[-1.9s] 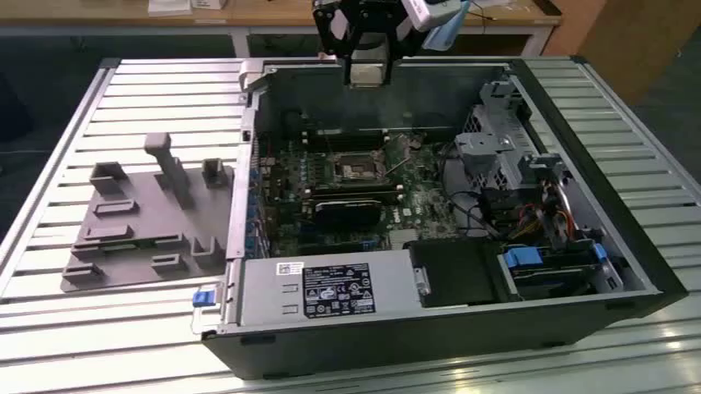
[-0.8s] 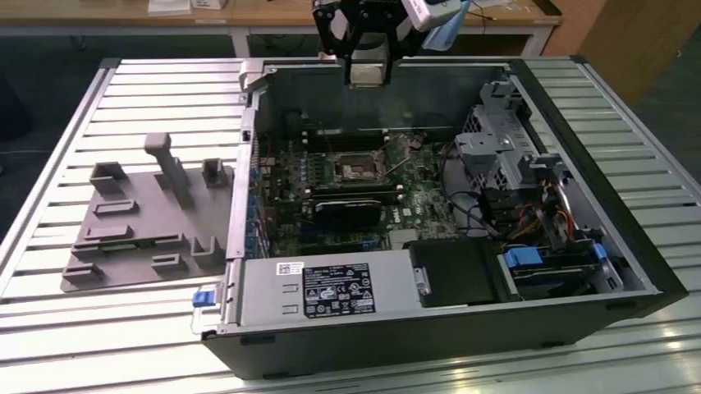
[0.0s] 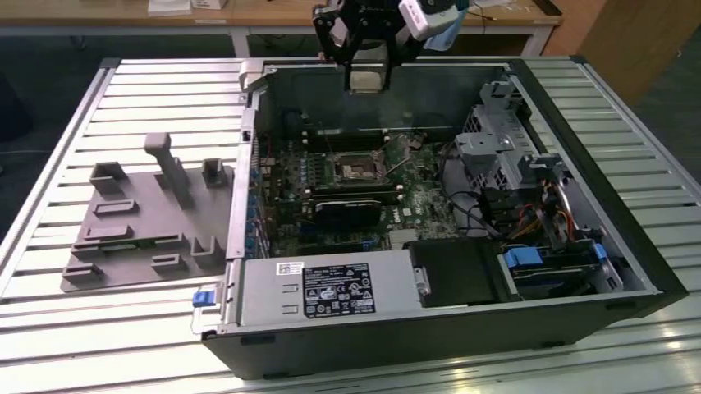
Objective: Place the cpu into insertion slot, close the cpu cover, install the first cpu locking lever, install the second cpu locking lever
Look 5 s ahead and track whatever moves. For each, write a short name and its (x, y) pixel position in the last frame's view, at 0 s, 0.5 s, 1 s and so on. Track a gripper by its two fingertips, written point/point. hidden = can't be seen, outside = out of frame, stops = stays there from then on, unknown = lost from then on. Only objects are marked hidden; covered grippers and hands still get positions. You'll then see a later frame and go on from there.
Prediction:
silver square CPU: (366, 81) (366, 85) (365, 91) (365, 96) (365, 102) (364, 106) (364, 112) (364, 117) (363, 122) (363, 126) (362, 131)
gripper: (381, 94)/(350, 94) (381, 99)/(350, 99) (380, 104)/(350, 104) (380, 109)/(349, 109) (379, 113)/(349, 114) (378, 118)/(349, 119) (377, 123)/(348, 123) (377, 127)/(348, 128) (376, 132)/(348, 132) (375, 136)/(347, 136) (375, 140)/(347, 140)

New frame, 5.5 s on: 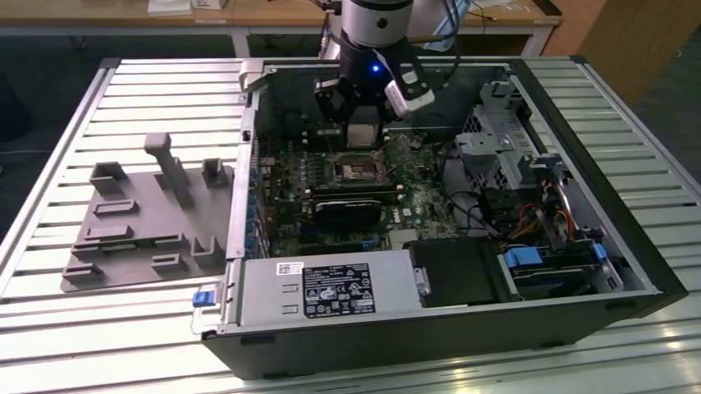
gripper: (374, 142)/(347, 143) (375, 145)/(348, 144) (376, 147)/(348, 144) (376, 149)/(349, 144) (377, 150)/(350, 144) (377, 152)/(351, 144) (377, 153)/(353, 144) (378, 155)/(354, 144) stops

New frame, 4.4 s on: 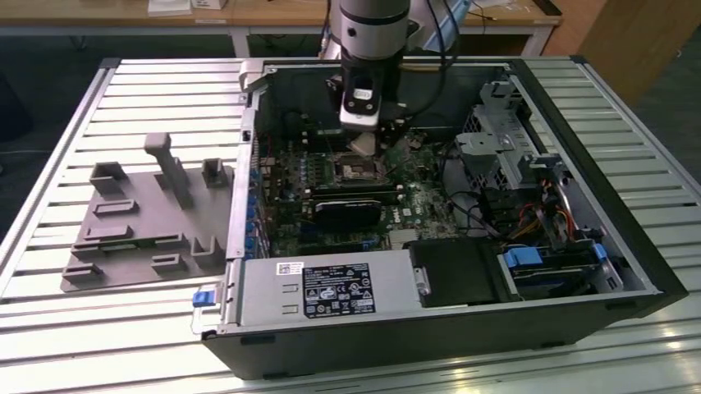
gripper: (378, 158)/(356, 145) (377, 160)/(358, 145) (377, 162)/(359, 146) (376, 164)/(361, 147) (376, 166)/(362, 148) (375, 168)/(363, 149) (374, 170)/(364, 150) (373, 172)/(366, 152) (371, 173)/(367, 153) stops

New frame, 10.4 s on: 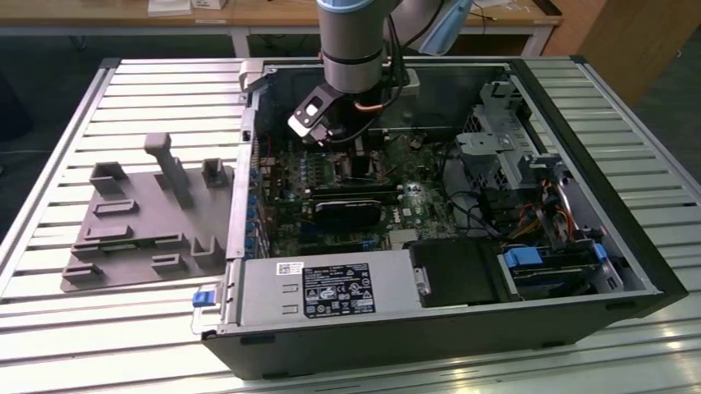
gripper: (358, 181)/(355, 163) (357, 181)/(355, 163) (357, 181)/(355, 163) (358, 183)/(354, 161) (358, 182)/(354, 160) (358, 178)/(355, 157) (359, 173)/(355, 151) (359, 168)/(356, 146) stops

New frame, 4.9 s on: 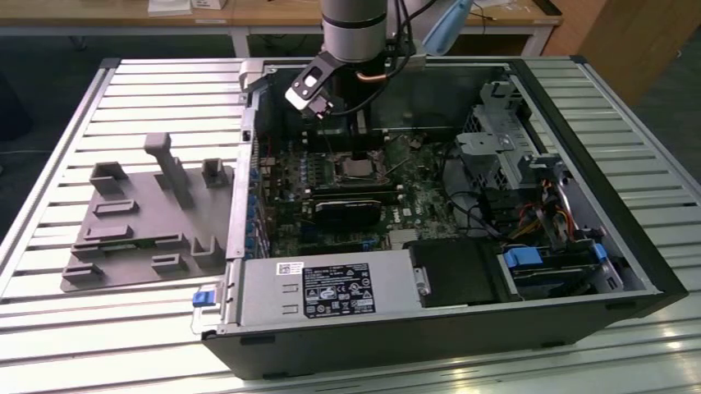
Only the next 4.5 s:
gripper: (359, 164)/(356, 146) (359, 160)/(357, 151) (358, 156)/(358, 155) (358, 156)/(358, 156) (362, 155)/(362, 155) (363, 155)/(363, 155) (363, 151)/(363, 151) (364, 147)/(364, 147) stops

